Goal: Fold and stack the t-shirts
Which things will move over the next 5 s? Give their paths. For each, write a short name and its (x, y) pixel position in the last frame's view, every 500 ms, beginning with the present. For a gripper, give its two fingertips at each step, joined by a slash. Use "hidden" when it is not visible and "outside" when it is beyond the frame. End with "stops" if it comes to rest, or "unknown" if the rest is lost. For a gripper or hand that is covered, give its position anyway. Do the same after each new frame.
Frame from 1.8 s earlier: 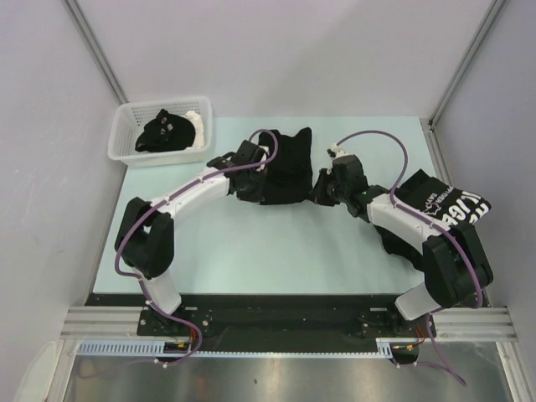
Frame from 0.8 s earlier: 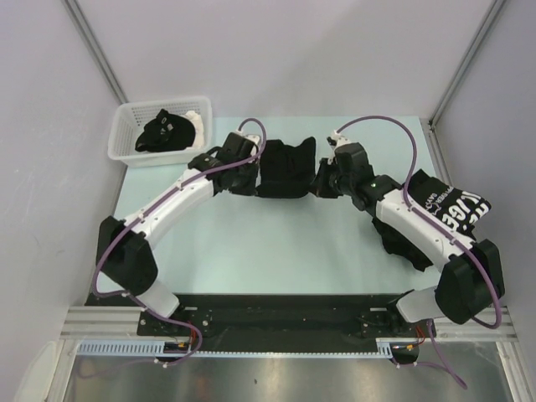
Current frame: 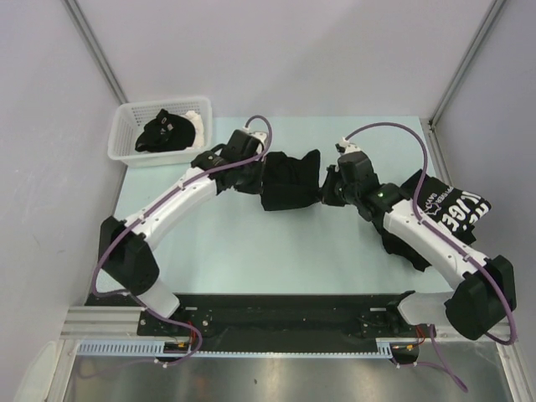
robot's left gripper: (260, 190)/(260, 190) (262, 172)/(262, 172) (261, 158)/(261, 158) (263, 155)/(263, 155) (264, 155)/(264, 155) (267, 151)/(267, 151) (268, 147)/(268, 147) (260, 149)/(266, 149) (258, 152)/(264, 152) (282, 148)/(286, 148) (283, 162)/(287, 162)
robot's right gripper: (319, 195)/(319, 195) (320, 175)/(320, 175) (316, 156)/(316, 156) (316, 155)/(316, 155) (316, 153)/(316, 153) (318, 153)/(318, 153) (319, 152)/(319, 152) (319, 151)/(324, 152) (321, 148)/(327, 149) (330, 133)/(337, 134) (332, 143)/(339, 143)

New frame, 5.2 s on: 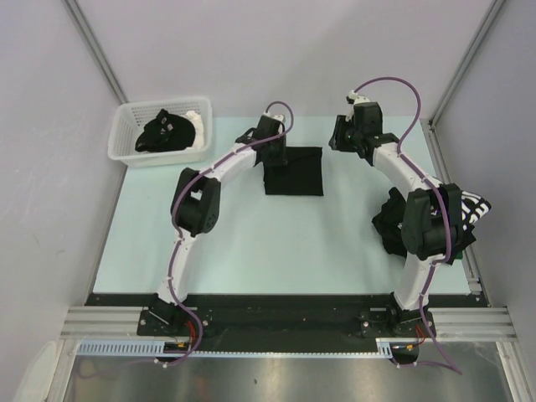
robot's left gripper: (282, 163)/(286, 163) (277, 158)/(281, 158) (281, 174)/(285, 174) (276, 184)/(280, 184) (277, 187)/(282, 187) (278, 173)/(283, 174) (272, 169)/(277, 170) (268, 168)/(275, 168) (263, 162)/(269, 163) (261, 164)/(268, 165) (259, 166)/(266, 167)
robot's right gripper: (331, 143)/(338, 144) (329, 143)/(337, 144) (327, 144)/(334, 145) (327, 143)/(335, 144) (326, 147)/(335, 148) (323, 174)/(335, 177) (319, 182)/(331, 186) (319, 187)/(331, 191) (319, 192)/(330, 196) (318, 192)/(329, 197) (315, 190)/(326, 194)

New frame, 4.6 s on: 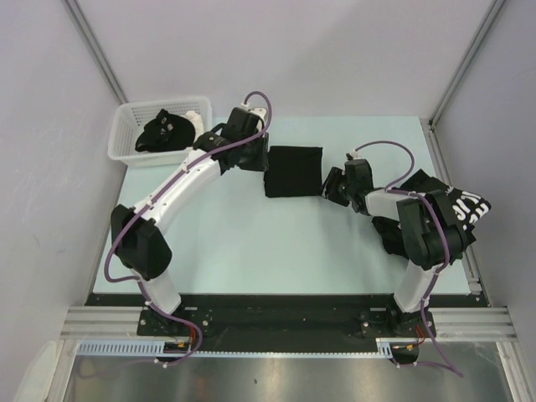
plain black t-shirt: (293, 172) (292, 171) (291, 170) (293, 172) (295, 174) (301, 184) (308, 195) (312, 201) stops
robot's left gripper: (260, 166)/(267, 166) (259, 167)/(266, 167) (259, 168)/(266, 168) (259, 170)/(266, 171) (260, 171)/(267, 172) (271, 171)/(281, 173) (273, 183)/(283, 183) (282, 174)/(292, 174) (286, 176)/(297, 175) (283, 182)/(295, 180) (283, 184)/(296, 181)
robot's right gripper: (317, 192)/(328, 197) (314, 189)/(325, 194) (310, 188)/(319, 192) (312, 190)/(313, 190) (315, 193)/(315, 193) (327, 211)/(327, 211) (334, 224)/(334, 224) stops

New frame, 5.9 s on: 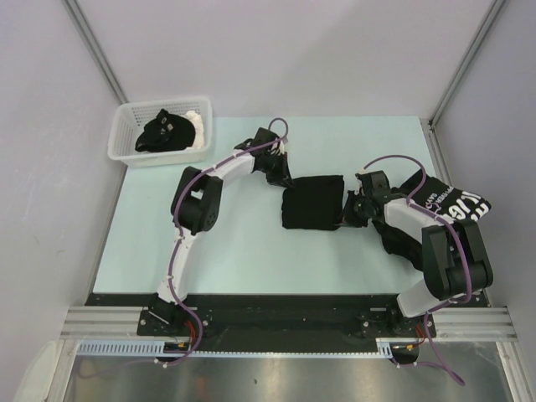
plain black t-shirt: (312, 203) (313, 201) (313, 192) (320, 180) (343, 181) (367, 184) (391, 186) (408, 194) (421, 196) (425, 194) (427, 197)
robot's left gripper: (294, 188)/(294, 188) (294, 187)/(294, 187) (294, 175)/(294, 175) (300, 164)/(300, 164) (330, 154)/(330, 154) (351, 160)/(351, 160) (360, 167)/(360, 167) (378, 172)/(378, 172) (390, 176)/(390, 176) stops
robot's right gripper: (337, 223)/(337, 223) (338, 219)/(338, 219) (339, 204)/(339, 204) (347, 190)/(347, 190) (365, 175)/(365, 175) (399, 173)/(399, 173) (431, 195)/(431, 195) (452, 208)/(452, 208) (461, 210)/(461, 210) (469, 202)/(469, 202) (472, 212)/(472, 212)

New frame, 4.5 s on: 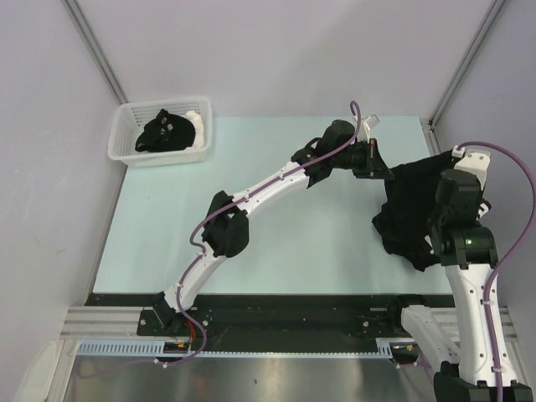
plain black t-shirt: (425, 193) (427, 197) (432, 195) (434, 197) (436, 202) stops
robot's left gripper: (393, 177)/(393, 177) (393, 179)/(393, 179) (398, 182)/(398, 182) (398, 186)/(398, 186) (394, 192)/(394, 192) (392, 194)/(392, 194) (373, 189)/(384, 187) (365, 195)/(383, 194) (363, 186)/(382, 187) (321, 177)/(343, 180) (265, 187)/(290, 192)
robot's right gripper: (468, 201)/(468, 201) (473, 213)/(473, 213) (485, 217)/(485, 217) (487, 217)/(487, 217) (479, 223)/(479, 223) (476, 224)/(476, 225) (474, 224)/(494, 238) (472, 218)/(499, 235) (481, 198)/(510, 217) (430, 169)/(460, 187) (348, 111)/(378, 115)

